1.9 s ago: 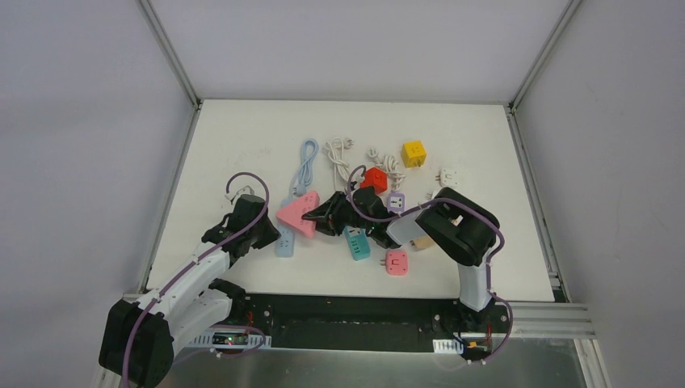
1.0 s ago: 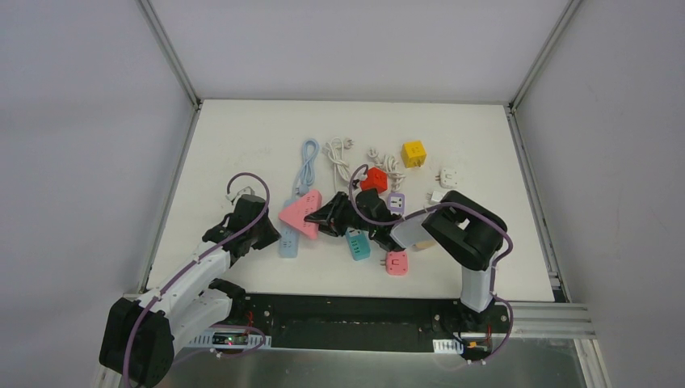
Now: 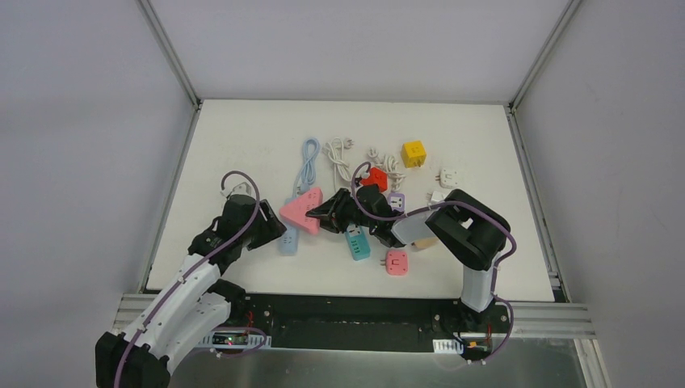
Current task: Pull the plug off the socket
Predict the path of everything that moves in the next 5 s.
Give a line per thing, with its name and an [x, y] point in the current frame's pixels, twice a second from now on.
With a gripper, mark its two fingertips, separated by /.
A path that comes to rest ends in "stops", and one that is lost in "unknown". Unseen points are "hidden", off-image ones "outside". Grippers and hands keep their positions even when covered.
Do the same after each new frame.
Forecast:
robot's left gripper: [269, 234]/[284, 227] [280, 243]/[297, 237] [283, 245]/[295, 241] [282, 245]/[294, 241] [282, 245]/[294, 241] [282, 245]/[294, 241] [283, 244]/[295, 240] stops
robot's right gripper: [308, 214]/[311, 219] [307, 214]/[310, 220] [306, 216]/[310, 222] [306, 214]/[310, 219] [308, 214]/[311, 219] [306, 211]/[310, 217] [306, 213]/[311, 217] [307, 207]/[311, 213] [306, 209]/[311, 214] [306, 205]/[311, 211] [310, 201]/[315, 206]

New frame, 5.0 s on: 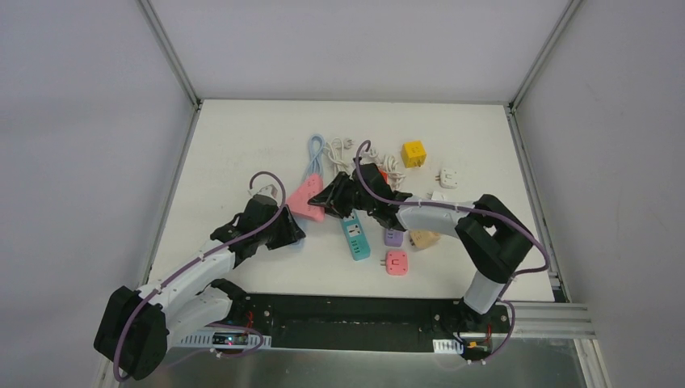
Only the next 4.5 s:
pink triangular plug adapter: [308, 198] [309, 197] [302, 200] [305, 183] [313, 195] [314, 209] [314, 219] [316, 224] stops
light blue power strip: [299, 221] [300, 220] [291, 224] [282, 228] stops
robot's left gripper: [287, 239]/[298, 235] [289, 236]/[300, 232] [282, 241]/[294, 237] [277, 246]/[289, 243] [265, 248]/[292, 239] [247, 235]/[276, 222] [241, 236]/[270, 223] [241, 236]/[271, 225] [213, 227]/[246, 218] [175, 222]/[212, 212]
robot's right gripper: [311, 200]/[316, 205] [313, 199]/[317, 204] [305, 200]/[309, 207] [310, 184]/[314, 190] [321, 190]/[326, 194] [315, 217]/[320, 221] [314, 221]/[330, 231] [331, 217]/[348, 226] [438, 175]/[464, 191] [522, 190]/[542, 212]

